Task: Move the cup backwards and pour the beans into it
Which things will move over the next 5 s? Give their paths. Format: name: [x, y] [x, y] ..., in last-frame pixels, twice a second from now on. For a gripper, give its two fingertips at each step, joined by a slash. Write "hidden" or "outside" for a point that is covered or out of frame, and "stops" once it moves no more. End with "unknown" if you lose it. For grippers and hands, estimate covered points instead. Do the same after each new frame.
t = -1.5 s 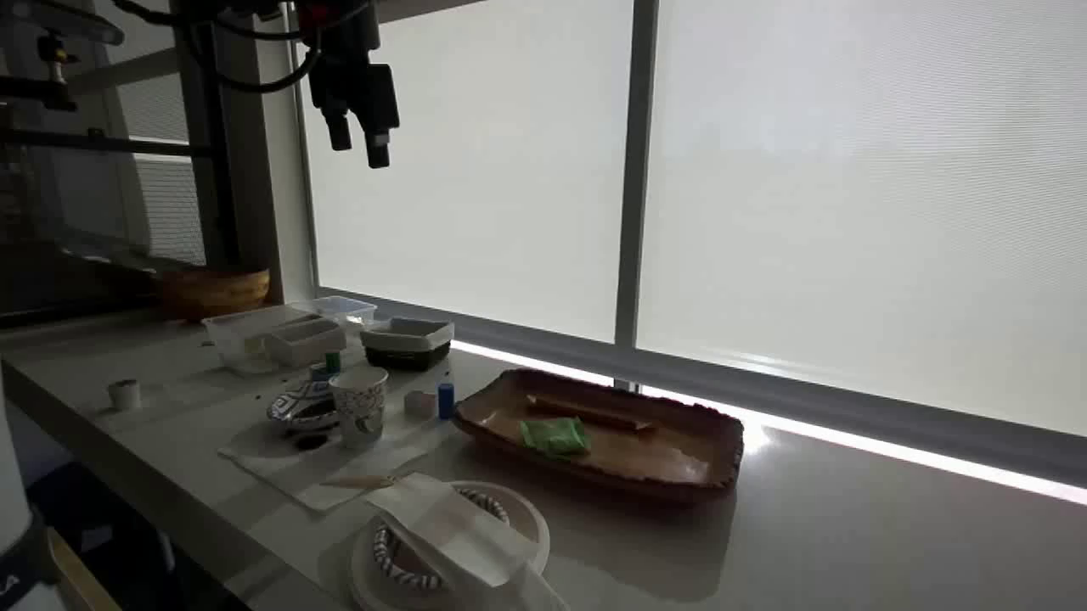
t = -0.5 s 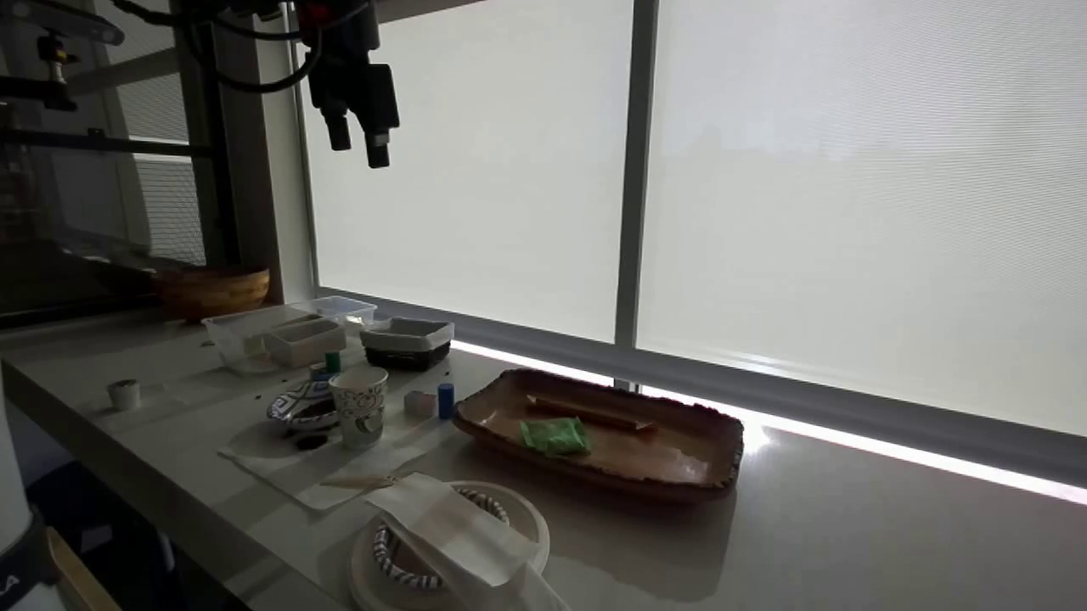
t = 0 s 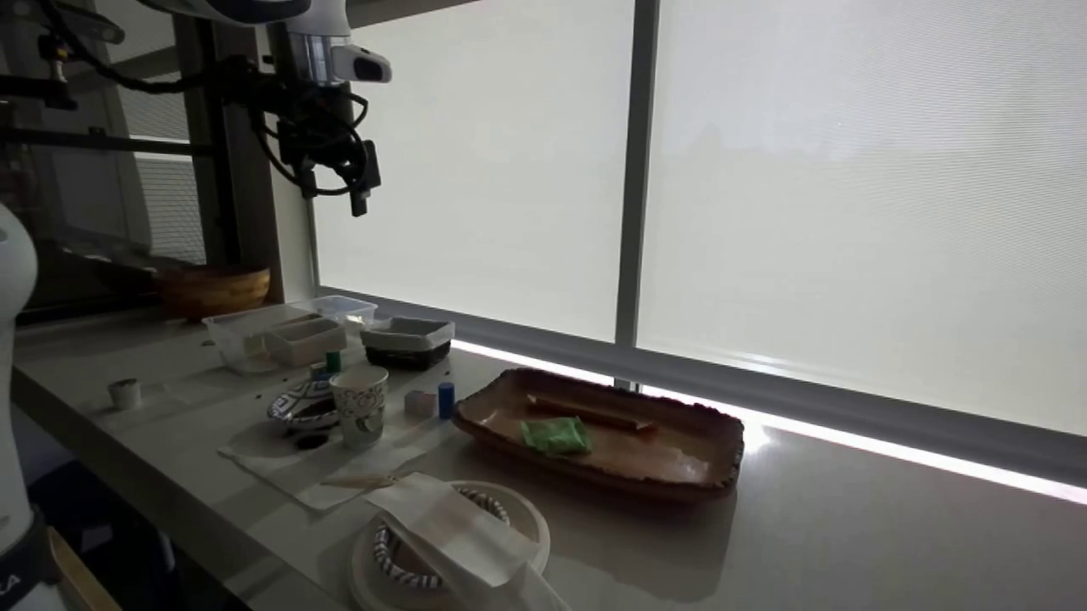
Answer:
patterned paper cup: [360, 407] [360, 407] [360, 407] [360, 407] [360, 407] [360, 407] [360, 406] [363, 393] [350, 346] [353, 324] [361, 333]
gripper: [359, 215]/[313, 200] [356, 245]/[309, 233] [367, 292]/[321, 278] [395, 337]/[347, 332] [397, 363]/[349, 357] [400, 382]/[356, 376] [393, 392]/[377, 389] [388, 378]/[386, 378] [377, 329]/[374, 329] [379, 314]/[377, 313] [385, 322]/[383, 322]

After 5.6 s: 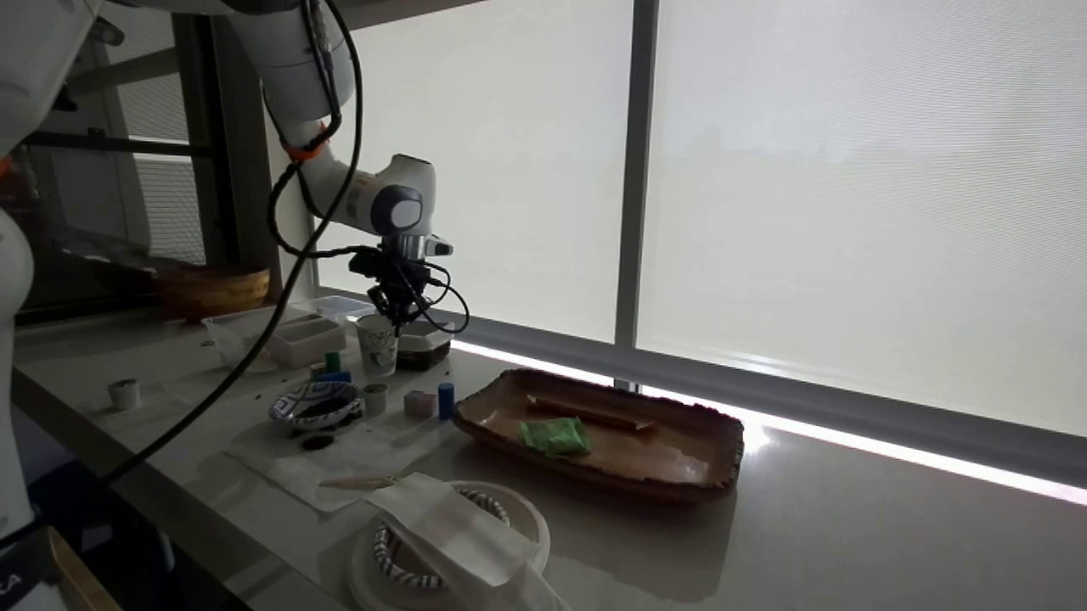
patterned paper cup: [377, 345] [386, 358] stops
gripper: [398, 336]/[396, 336] [406, 344]/[405, 344] [415, 348]/[398, 345] [425, 307]/[389, 298] [368, 317]/[326, 298] [340, 373]/[297, 355] [345, 396]/[304, 378] [356, 400]/[317, 383] [359, 401]/[319, 383] [369, 419]/[328, 407] [365, 416]/[336, 407]

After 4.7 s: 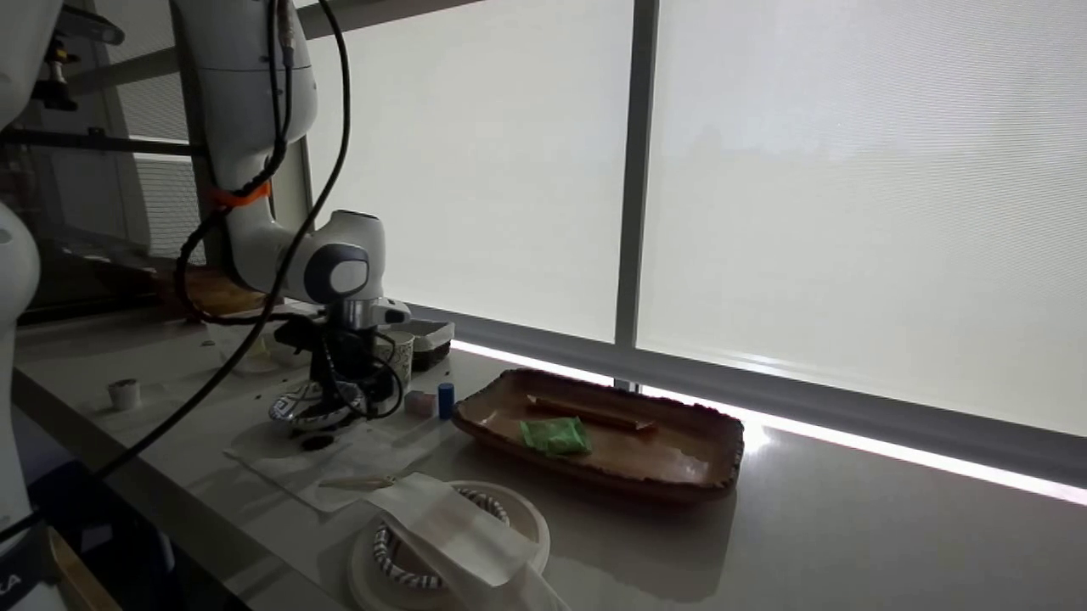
patterned paper bowl of beans: [316, 406] [314, 402] [312, 399] [310, 395] [304, 390] [297, 367] [297, 321] [328, 300] [359, 300] [382, 300] [405, 305]
gripper: [370, 417]/[329, 405] [362, 417]/[341, 410] [352, 412]/[348, 410] [343, 405]/[342, 404] [340, 401]/[338, 400] [324, 380]/[323, 379] [331, 335]/[329, 334] [364, 311]/[363, 310] [394, 305]/[393, 305] [415, 300]/[413, 300] [437, 297]/[436, 297]

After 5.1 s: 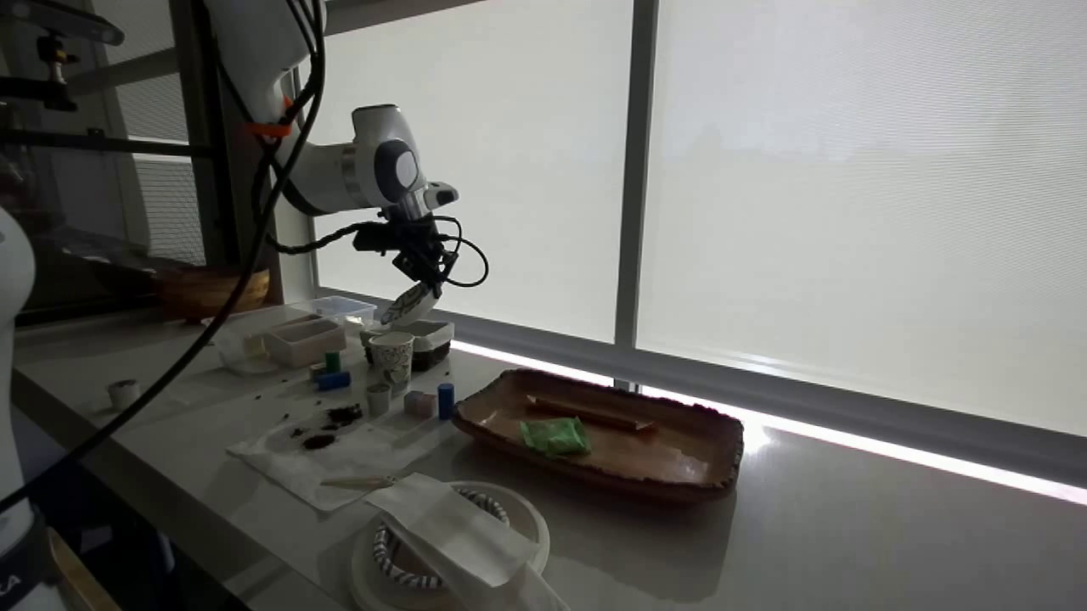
gripper: [438, 296]/[437, 296] [437, 295]/[436, 295] [440, 294]/[439, 294] [438, 295]/[437, 295] [436, 288]/[435, 289] [428, 284]/[427, 285] [427, 280]/[427, 281] [426, 274]/[425, 275] stops

